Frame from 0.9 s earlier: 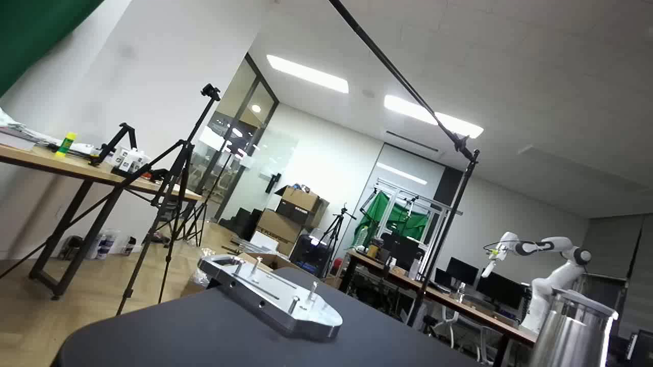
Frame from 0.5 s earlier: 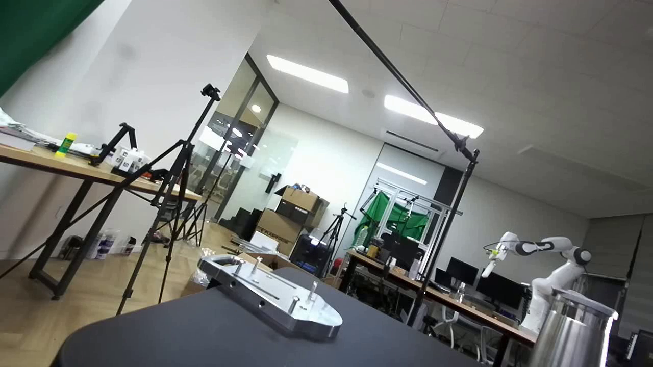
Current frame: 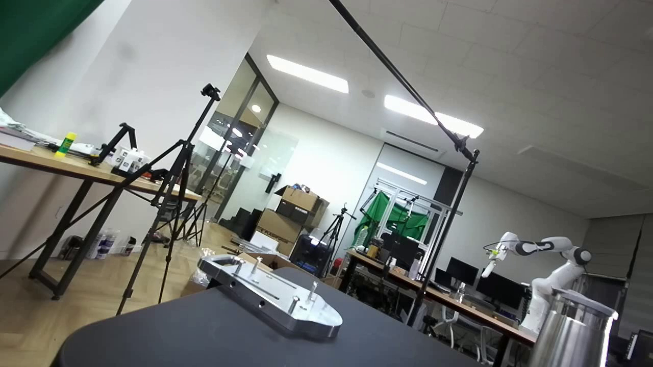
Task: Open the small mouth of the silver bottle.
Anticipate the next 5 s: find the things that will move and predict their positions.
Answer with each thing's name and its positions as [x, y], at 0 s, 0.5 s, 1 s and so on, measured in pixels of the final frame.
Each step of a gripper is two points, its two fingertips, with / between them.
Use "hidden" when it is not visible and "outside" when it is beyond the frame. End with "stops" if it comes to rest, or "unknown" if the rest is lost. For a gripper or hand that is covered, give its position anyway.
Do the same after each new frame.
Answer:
gripper: outside outside outside outside outside outside [611, 263]/[611, 263] [591, 285]/[591, 285] [581, 292]/[581, 292] [575, 293]/[574, 293] [575, 294]/[574, 294]

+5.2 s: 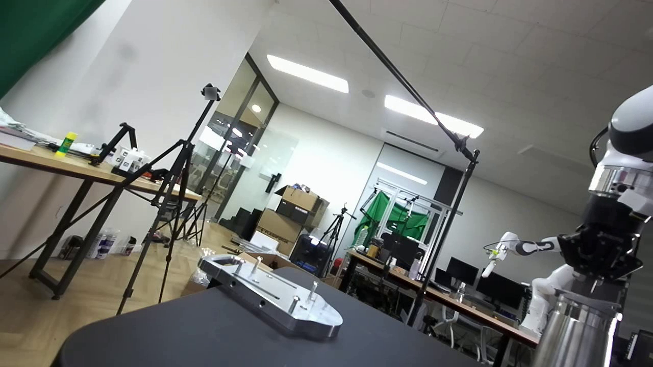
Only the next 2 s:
gripper: [578, 296]/[577, 296] [578, 296]/[577, 296] [613, 272]/[612, 272] outside outside

